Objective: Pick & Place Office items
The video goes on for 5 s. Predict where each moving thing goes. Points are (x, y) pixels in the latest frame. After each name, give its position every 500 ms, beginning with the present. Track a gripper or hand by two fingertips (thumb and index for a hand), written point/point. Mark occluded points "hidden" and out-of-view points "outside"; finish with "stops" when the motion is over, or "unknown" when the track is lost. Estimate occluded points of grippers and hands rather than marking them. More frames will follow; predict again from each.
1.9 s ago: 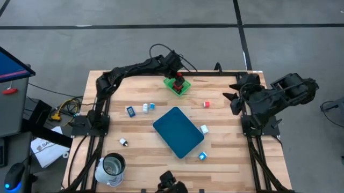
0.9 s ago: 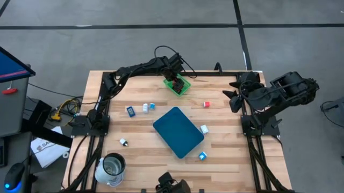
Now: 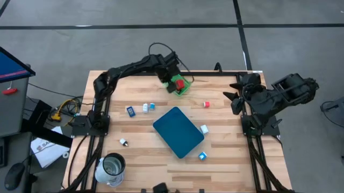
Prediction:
blue-gloved hand: outside outside outside outside outside outside outside outside outside (314, 2)/(318, 5) (295, 46)/(297, 50)
robot's left gripper: (170, 82)/(175, 89) (143, 96)/(147, 104) (128, 106)/(132, 115) (128, 109)/(132, 118) (127, 110)/(132, 119) (131, 107)/(135, 117) (129, 107)/(134, 117) (129, 106)/(133, 116) (129, 108)/(132, 115) (137, 103)/(140, 110) (155, 90)/(160, 97)

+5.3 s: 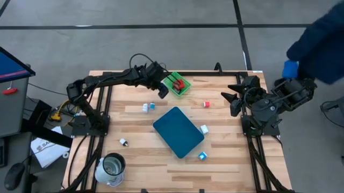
small dark blue box: (163, 86) hidden hidden hidden hidden hidden (181, 83) stops
blue-gloved hand: (284, 72)/(284, 78) (332, 166)/(339, 181) outside outside outside outside outside outside outside outside outside
robot's left gripper: (162, 85)/(168, 91) (172, 82)/(178, 87) (174, 78)/(180, 83) (174, 80)/(180, 85) (175, 80)/(181, 85) (176, 79)/(182, 84) (175, 79)/(182, 85) (173, 76)/(180, 82) (150, 82)/(158, 88) (135, 112)/(144, 115) (133, 129)/(136, 138)

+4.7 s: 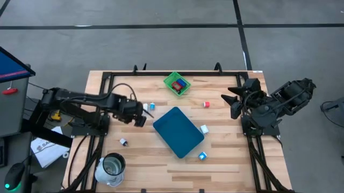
black and white charger: (124, 142) (124, 142) (124, 142) (124, 142) (124, 142) (124, 142) (124, 142) (129, 142) (138, 142) (155, 136) (170, 128)
robot's left gripper: (132, 121)/(141, 124) (129, 125)/(128, 135) (127, 130)/(121, 139) (125, 138)/(118, 146) (126, 138)/(120, 146) (127, 137)/(121, 145) (126, 137)/(120, 145) (124, 139)/(121, 143) (137, 138)/(136, 142) (152, 141)/(151, 145) (178, 124)/(179, 127)
robot's right gripper: (221, 95)/(228, 89) (221, 97)/(227, 90) (221, 100)/(226, 94) (221, 104)/(226, 98) stops

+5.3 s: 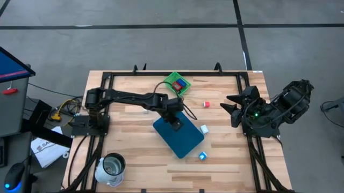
robot's left gripper: (175, 123)/(177, 126) (171, 118)/(174, 120) (171, 115)/(175, 119) (165, 104)/(168, 108) (147, 105)/(154, 106) (153, 107)/(158, 109) (151, 106)/(156, 108) (150, 103)/(156, 105) (149, 105)/(155, 107) (154, 104)/(158, 106) (167, 117)/(169, 119)

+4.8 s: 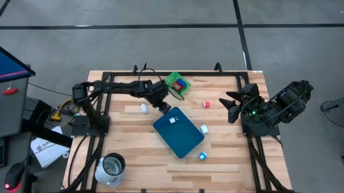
robot's left gripper: (164, 108)/(166, 110) (170, 123)/(173, 126) (176, 126)/(178, 129) (177, 119)/(181, 123) (183, 117)/(185, 121) (190, 105)/(191, 114) (168, 91)/(170, 100) (158, 85)/(162, 94) (158, 87)/(162, 96) (159, 88)/(163, 96) (161, 95)/(164, 104)
robot's right gripper: (219, 99)/(226, 93) (219, 99)/(226, 94) (219, 100)/(226, 94) (219, 100)/(226, 94) (219, 101)/(225, 95) (220, 106)/(225, 100) (223, 110)/(228, 103) (212, 111)/(214, 105) (205, 102)/(211, 99) (204, 96)/(210, 98) (207, 99)/(211, 105)

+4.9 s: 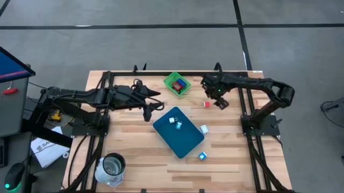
red and white charger: (206, 105) (207, 105) (209, 105) (211, 106) (211, 106) hidden hidden (187, 112) (180, 116) hidden hidden
robot's left gripper: (161, 93)/(164, 102) (161, 99)/(164, 108) (161, 100)/(164, 109) (161, 100)/(164, 109) (161, 100)/(164, 109) (161, 100)/(164, 109) (161, 100)/(164, 109) (158, 100)/(160, 110) (147, 97)/(150, 106) (139, 96)/(142, 104) (139, 95)/(141, 104)
robot's right gripper: (209, 98)/(214, 103) (203, 103)/(207, 109) (205, 103)/(210, 109) (209, 106)/(214, 111) (209, 107)/(211, 109) (209, 110)/(210, 111) (206, 110)/(207, 110) (190, 113)/(191, 113) (185, 120)/(186, 119) (179, 124)/(179, 123) (179, 119)/(180, 117)

